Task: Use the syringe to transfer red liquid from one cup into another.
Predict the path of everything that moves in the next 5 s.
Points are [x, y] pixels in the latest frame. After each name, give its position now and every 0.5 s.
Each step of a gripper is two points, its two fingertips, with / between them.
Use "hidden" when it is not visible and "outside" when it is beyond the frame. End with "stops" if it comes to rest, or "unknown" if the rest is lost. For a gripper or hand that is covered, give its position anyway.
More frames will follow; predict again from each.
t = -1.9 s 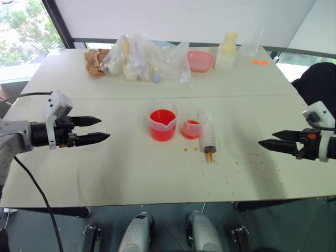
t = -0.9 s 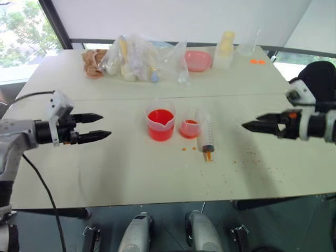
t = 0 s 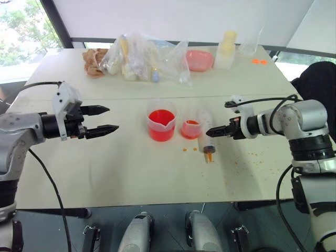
clear syringe with orange tip: [208, 134] [215, 134] [223, 134] [246, 76] [159, 48] [155, 67] [152, 86] [152, 91] [153, 91] [153, 88] [152, 85]
left gripper: [110, 110]/[119, 127] [112, 110]/[122, 127] [112, 109]/[122, 126] [111, 91]/[121, 108] [107, 60]/[118, 75] [119, 50]/[129, 65] [131, 39]/[141, 56] [146, 47]/[151, 57] [151, 51]/[154, 56] [150, 48]/[153, 51] [134, 49]/[140, 59]
right gripper: [209, 131]/[206, 133] [204, 128]/[200, 131] [211, 127]/[208, 130] [234, 62]/[229, 64] [167, 34]/[144, 37] [162, 51]/[140, 55] [157, 69]/[137, 74] [158, 75]/[138, 79] [159, 76]/[140, 79] [159, 78]/[141, 81] [158, 76]/[139, 79]

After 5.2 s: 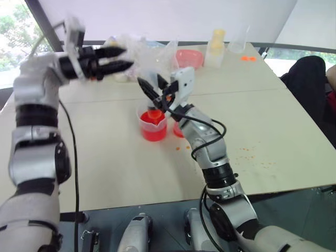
clear syringe with orange tip: [151, 84] [155, 68] [192, 61] [191, 74] [188, 77] [188, 78] [188, 81] [190, 86] [192, 84] [200, 76] [218, 114]
left gripper: [127, 50]/[134, 63] [105, 68]/[111, 77] [125, 64]/[131, 74] [165, 16]/[175, 33] [185, 22]/[192, 37] [193, 32]/[196, 36] [192, 37]/[195, 40] [191, 49]/[194, 52] [189, 49]/[193, 57] [172, 52]/[181, 71] [164, 105]/[172, 126]
right gripper: [157, 74]/[138, 78] [164, 60]/[142, 62] [202, 54]/[179, 54] [201, 65]/[180, 66] [197, 68]/[177, 70] [197, 70]/[177, 71] [196, 71]/[176, 73] [199, 73]/[178, 76] [201, 71]/[180, 72] [211, 63]/[192, 60] [218, 99]/[208, 99]

